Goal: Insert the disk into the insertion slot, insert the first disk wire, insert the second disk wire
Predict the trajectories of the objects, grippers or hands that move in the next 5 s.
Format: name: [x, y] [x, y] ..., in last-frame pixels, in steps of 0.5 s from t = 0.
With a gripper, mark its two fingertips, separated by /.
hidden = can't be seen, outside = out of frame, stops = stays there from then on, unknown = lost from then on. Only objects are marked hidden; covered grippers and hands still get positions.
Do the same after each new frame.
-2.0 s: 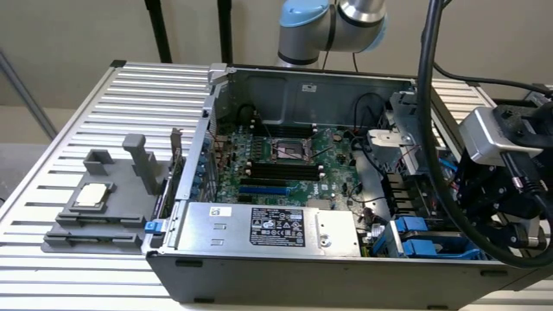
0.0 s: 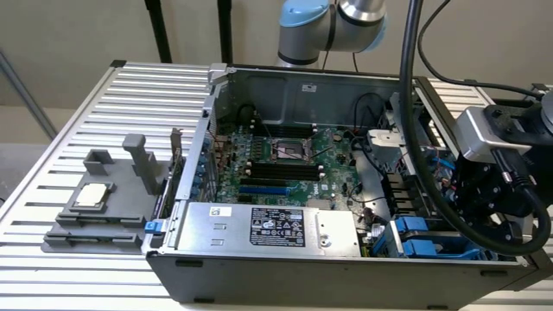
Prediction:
gripper: [449, 220]/[450, 225] [449, 220]/[450, 225] [448, 220]/[450, 225] [454, 210]/[458, 221] [453, 207]/[457, 218] [439, 207]/[443, 218] [427, 207]/[430, 219] stops

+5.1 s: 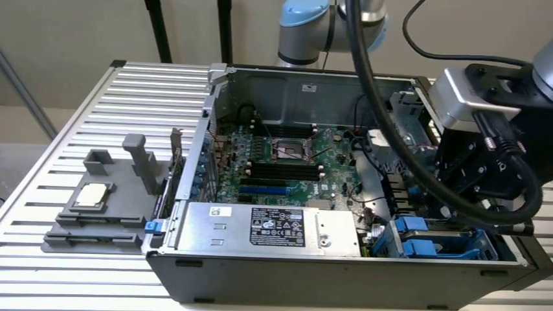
gripper: [431, 205]/[434, 216] [443, 193]/[447, 205] [445, 185]/[449, 196] [453, 182]/[460, 199] [453, 185]/[462, 205] [450, 185]/[460, 205] [450, 188]/[460, 207] [448, 189]/[459, 208] [450, 194]/[457, 206] [450, 197]/[457, 208] [451, 201]/[455, 207]

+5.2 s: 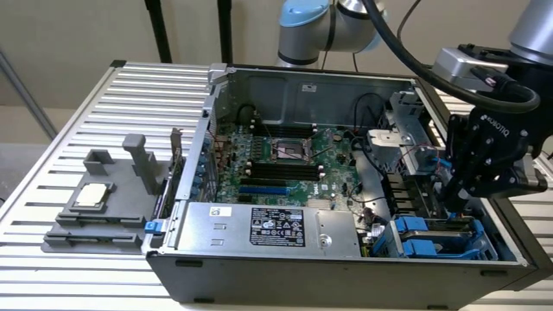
gripper: [450, 203]/[453, 207] [445, 204]/[448, 208] [445, 208]/[447, 212] [442, 214]/[445, 219] stops

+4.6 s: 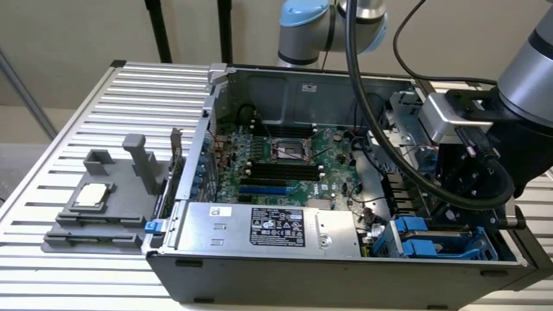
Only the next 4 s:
gripper: [439, 216]/[441, 221] [439, 216]/[441, 221] [440, 217]/[442, 221] [440, 218]/[442, 223] [440, 219]/[442, 223] [439, 220]/[441, 224] [440, 217]/[443, 224] [444, 209]/[449, 219] [429, 209]/[434, 219]

